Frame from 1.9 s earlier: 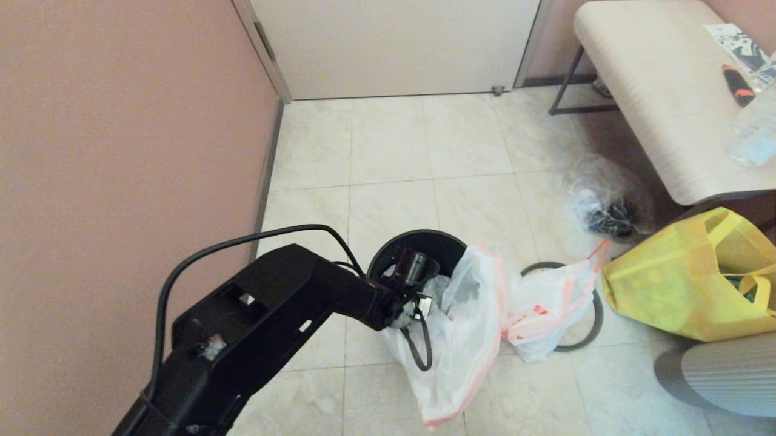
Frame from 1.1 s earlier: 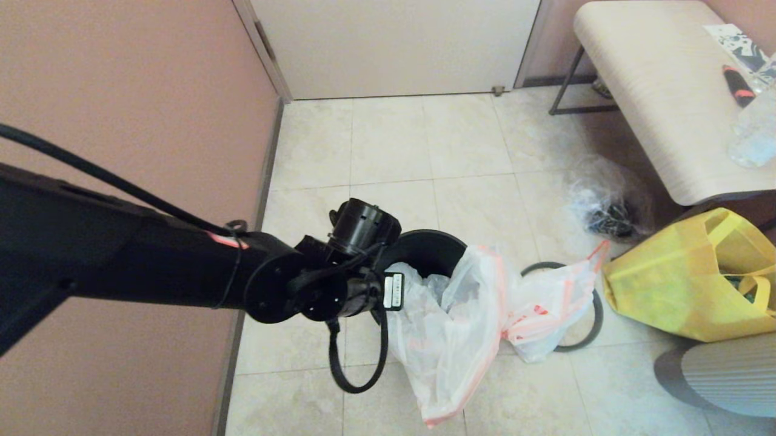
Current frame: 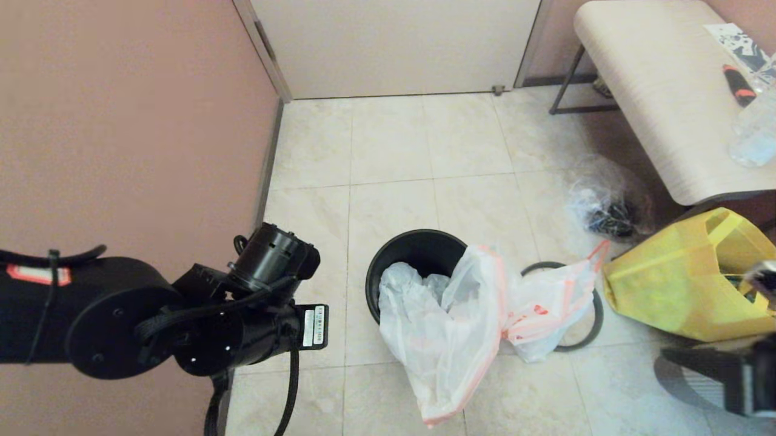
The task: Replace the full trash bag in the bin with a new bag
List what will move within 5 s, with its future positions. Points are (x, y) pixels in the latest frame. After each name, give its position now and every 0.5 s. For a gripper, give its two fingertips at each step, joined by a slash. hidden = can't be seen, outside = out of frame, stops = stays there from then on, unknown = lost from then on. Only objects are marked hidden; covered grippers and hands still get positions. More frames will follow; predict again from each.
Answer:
white trash bag with red drawstring: (446, 329) (446, 329) (446, 329) (445, 329) (440, 327) (429, 316) (423, 314) (421, 312) stops
robot's left gripper: (305, 324)/(306, 324) (309, 313)/(310, 313) (310, 309)/(311, 310) (309, 314)/(310, 314) (319, 325)/(320, 325) (297, 312)/(298, 312) (300, 310)/(301, 310) (318, 316)/(319, 316) (342, 313)/(354, 314) (345, 318)/(377, 322) (364, 299)/(393, 305)
robot's right gripper: (665, 347)/(666, 346) (522, 298)/(530, 296) (501, 295)/(520, 290) (498, 304)/(502, 303) (483, 293)/(484, 293) (411, 250)/(412, 250) (376, 260)/(376, 260) (373, 237)/(374, 237) (375, 232)/(376, 232) stops

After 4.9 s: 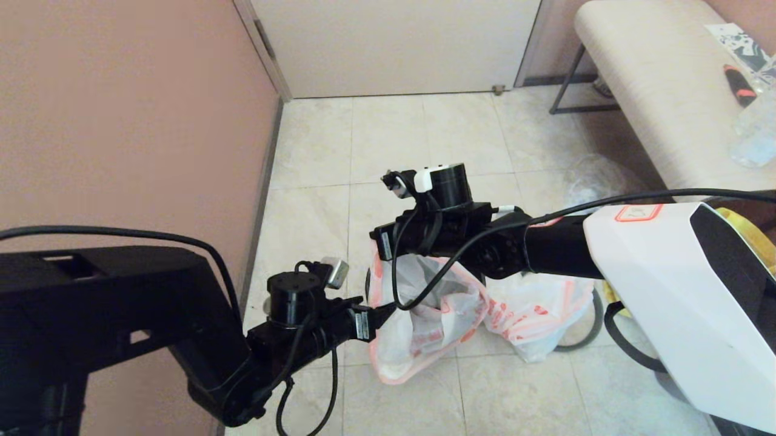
white trash bag with red drawstring: (422, 308) (422, 307) (416, 301) (413, 297) (411, 296) stops
robot's left gripper: (361, 300)/(394, 306) (370, 295)/(371, 295) (362, 276)/(363, 276) (357, 267)/(358, 267) stops
robot's right gripper: (375, 230)/(376, 230) (376, 231)/(376, 231) (382, 252)/(402, 245) (437, 303)/(465, 291) (483, 292)/(484, 292) (475, 322)/(476, 322) (449, 318)/(481, 326) (434, 325)/(476, 345) (432, 315)/(476, 338) (454, 292)/(504, 305) (456, 268)/(494, 278)

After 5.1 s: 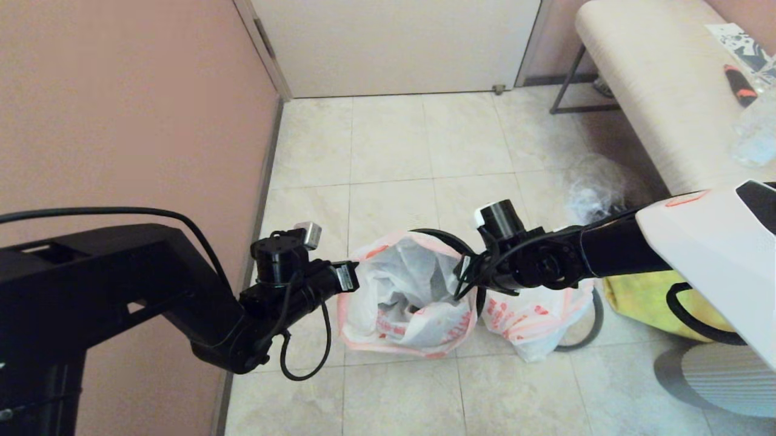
white trash bag with red drawstring: (406, 297) (406, 294) (416, 297) (422, 297) (415, 298) (397, 309) (398, 308) (397, 291) (396, 274) (395, 260) (395, 276)
black round trash bin: (424, 286) (424, 286) (424, 286) (424, 285) (414, 288) (395, 296) stops
robot's left gripper: (356, 262)/(356, 262) (350, 250)/(351, 250) (354, 257)/(355, 257) (354, 258)/(354, 258) (348, 267)/(348, 267) (329, 292)/(329, 291) (324, 290)/(324, 290) (325, 269)/(326, 269) (321, 247)/(322, 247) (323, 235)/(324, 234) (325, 249)/(325, 249)
robot's right gripper: (459, 268)/(493, 278) (473, 266)/(474, 266) (501, 267)/(502, 267) (496, 257)/(497, 257) (482, 258)/(483, 258) (454, 257)/(455, 257) (455, 249)/(456, 249) (453, 228)/(454, 228) (456, 214)/(457, 215) (458, 201)/(458, 202) (456, 214)/(457, 214)

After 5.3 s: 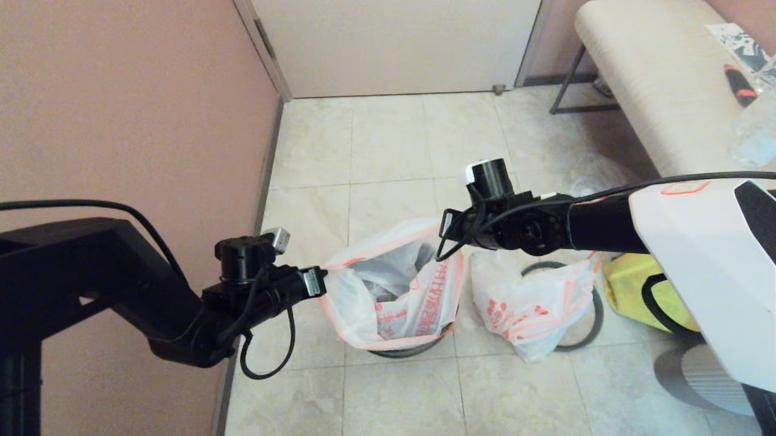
white trash bag with red drawstring: (395, 285) (394, 283) (394, 282) (393, 281) (392, 281) (391, 281) (390, 281) (389, 281) (392, 290) (395, 305) (394, 304)
robot's left gripper: (323, 272)/(324, 272) (317, 272)/(330, 269) (296, 293)/(329, 287) (312, 327)/(352, 315) (341, 319)/(342, 318) (343, 311)/(343, 310) (334, 317)/(335, 317) (328, 320)/(329, 319) (328, 338)/(328, 338) (331, 361)/(332, 361) (328, 358)/(329, 358)
robot's right gripper: (457, 225)/(458, 225) (444, 219)/(461, 222) (428, 244)/(465, 247) (422, 248)/(468, 253) (423, 262)/(473, 275) (423, 296)/(476, 309) (434, 304)/(481, 316) (453, 306)/(455, 307) (462, 320)/(463, 321) (461, 340)/(462, 340) (456, 325)/(457, 325)

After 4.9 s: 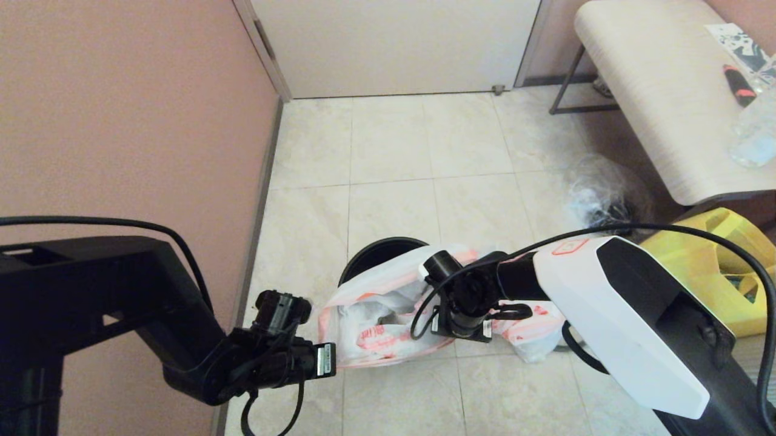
white trash bag with red drawstring: (395, 306) (385, 288) (378, 280) (381, 288) (388, 302) (388, 301) (389, 300) (390, 299) (391, 298) (397, 301) (413, 320)
black round trash bin: (393, 296) (382, 282) (374, 274) (375, 277) (382, 285) (382, 285) (382, 285) (382, 285) (382, 285) (388, 287) (402, 298)
robot's left gripper: (329, 362)/(330, 362) (330, 339)/(331, 339) (324, 326)/(335, 322) (308, 335)/(341, 326) (285, 344)/(331, 336) (317, 352)/(344, 346) (347, 344)/(348, 343) (334, 343)/(360, 326) (331, 340)/(366, 316) (335, 335)/(362, 316) (347, 327)/(350, 324)
robot's right gripper: (457, 330)/(458, 330) (437, 300)/(437, 300) (430, 297)/(436, 298) (421, 303)/(453, 305) (425, 307)/(470, 308) (438, 301)/(467, 303) (452, 291)/(453, 292) (452, 292)/(453, 293) (450, 292)/(451, 292) (448, 291)/(449, 291) (443, 298)/(444, 298)

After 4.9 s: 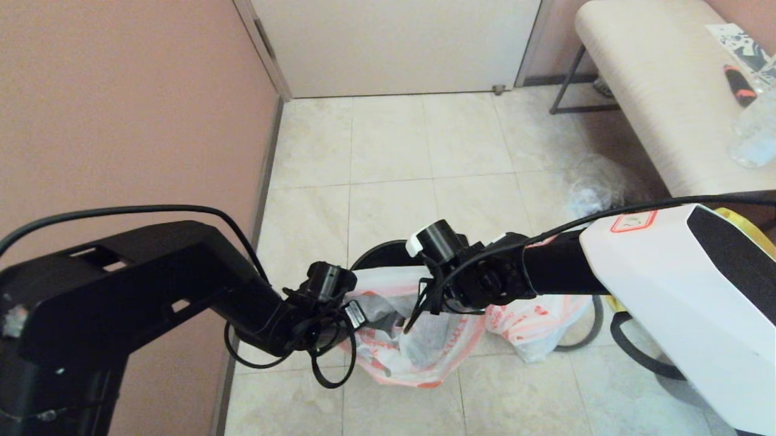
white trash bag with red drawstring: (415, 321) (406, 310) (396, 299) (389, 299) (388, 299) (390, 301) (399, 313) (408, 324) (415, 333) stops
black round trash bin: (403, 299) (397, 294) (392, 288) (388, 289) (387, 287) (388, 288) (396, 298) (405, 310) (411, 320) stops
robot's left gripper: (347, 327)/(351, 324) (339, 317)/(343, 315) (336, 316)/(339, 313) (337, 312)/(340, 310) (338, 310)/(341, 307) (344, 320)/(347, 318) (352, 334)/(356, 332) (356, 341)/(360, 339) stops
robot's right gripper: (444, 296)/(445, 296) (435, 307)/(436, 308) (424, 319)/(426, 319) (444, 313)/(445, 313) (447, 311)/(448, 311) (447, 289)/(448, 289) (454, 260)/(455, 260) (453, 247)/(454, 247) (458, 255)/(459, 255) (464, 299)/(465, 299) (446, 303)/(447, 303)

